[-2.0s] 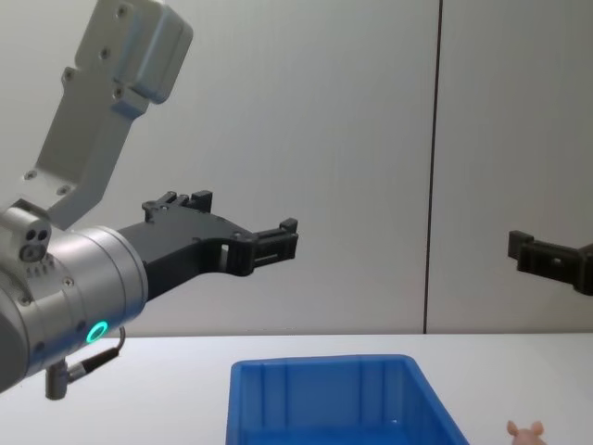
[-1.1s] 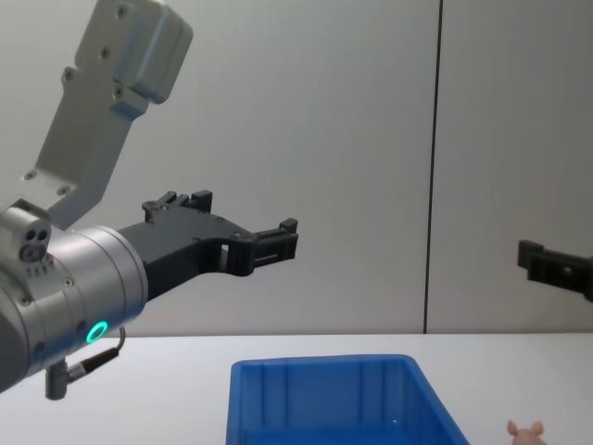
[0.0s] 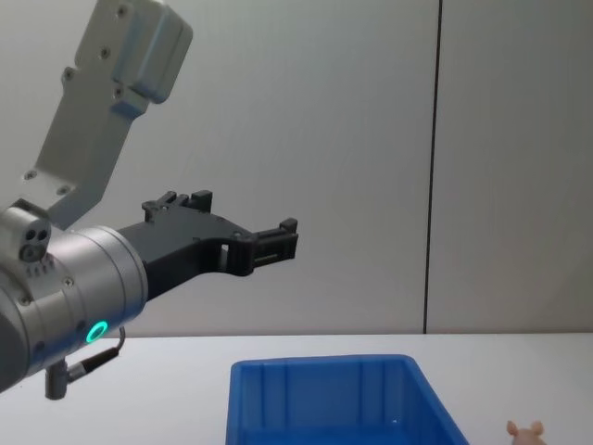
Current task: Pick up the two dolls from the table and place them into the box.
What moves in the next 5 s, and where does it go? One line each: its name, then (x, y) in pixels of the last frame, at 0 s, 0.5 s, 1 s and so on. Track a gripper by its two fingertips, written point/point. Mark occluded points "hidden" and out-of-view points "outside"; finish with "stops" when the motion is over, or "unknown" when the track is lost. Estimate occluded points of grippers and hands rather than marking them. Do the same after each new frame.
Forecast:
brown lion figurine: hidden hidden hidden hidden hidden (480, 299) (384, 324) hidden hidden hidden hidden
right gripper: outside outside outside outside outside (473, 308)/(507, 294) (368, 340)/(407, 321) (354, 369)/(414, 335) (442, 369)/(508, 337) (514, 406)/(580, 375) (533, 440)/(591, 420)

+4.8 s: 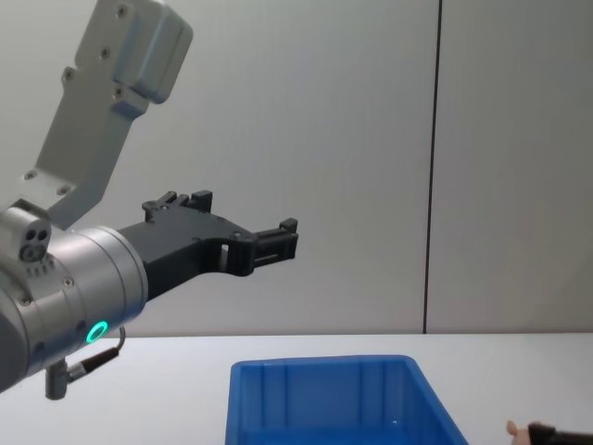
pink pig figurine: (526, 438) (526, 438) (524, 437) (514, 427) (462, 379) (401, 323) (363, 411) (357, 436) stops
left gripper: (205, 200)/(291, 229) (205, 200)/(291, 229) (205, 200)/(291, 229) (205, 200)/(291, 229) (205, 200)/(291, 229) (205, 200)/(291, 229) (205, 200)/(291, 229) (205, 200)/(291, 229) (203, 203)/(289, 233) (155, 248)/(244, 277) (102, 330)/(196, 358)
right gripper: (534, 438)/(591, 407) (532, 443)/(588, 439) outside (510, 443)/(544, 435) (460, 391)/(495, 379) (397, 324)/(433, 310) (333, 342)/(391, 316) (379, 353)/(442, 323) (453, 367)/(515, 336) (486, 375)/(548, 342) (496, 376)/(557, 344)

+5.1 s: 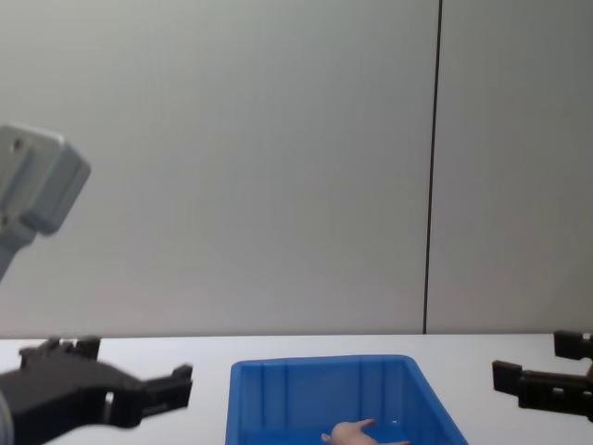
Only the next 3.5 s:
blue toy figure: hidden hidden hidden hidden (119, 439) (166, 350) (263, 273) (265, 386)
left gripper: (92, 348)/(186, 375) (86, 402)/(176, 414) (83, 443)/(166, 443) (93, 443)/(155, 443) (102, 443)/(145, 443) (150, 353)/(192, 365) (246, 274)/(291, 289) (253, 241)/(323, 265)

